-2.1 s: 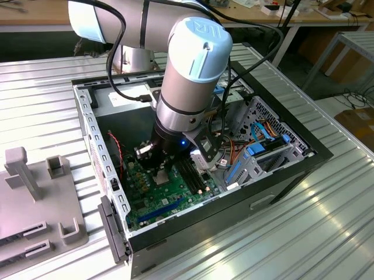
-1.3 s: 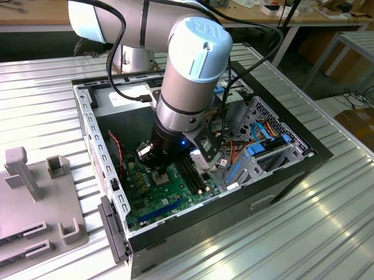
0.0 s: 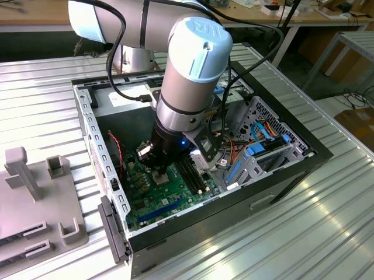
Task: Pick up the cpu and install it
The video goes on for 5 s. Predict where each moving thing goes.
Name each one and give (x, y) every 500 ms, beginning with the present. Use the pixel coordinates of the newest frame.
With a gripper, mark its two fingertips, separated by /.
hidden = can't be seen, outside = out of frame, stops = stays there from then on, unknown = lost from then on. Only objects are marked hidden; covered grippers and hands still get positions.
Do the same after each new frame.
gripper: (161, 171)/(161, 171) (163, 170)/(163, 170) (169, 168)/(169, 168) (170, 166)/(169, 166) stops

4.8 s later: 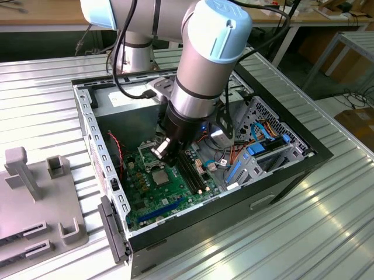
gripper: (170, 164)/(170, 164) (170, 164)/(170, 164) (171, 164)/(171, 164) (173, 161)/(173, 161) (171, 157)/(171, 157) (171, 156)/(171, 156) (171, 156)/(171, 156) (171, 156)/(171, 156) (172, 156)/(172, 156) stops

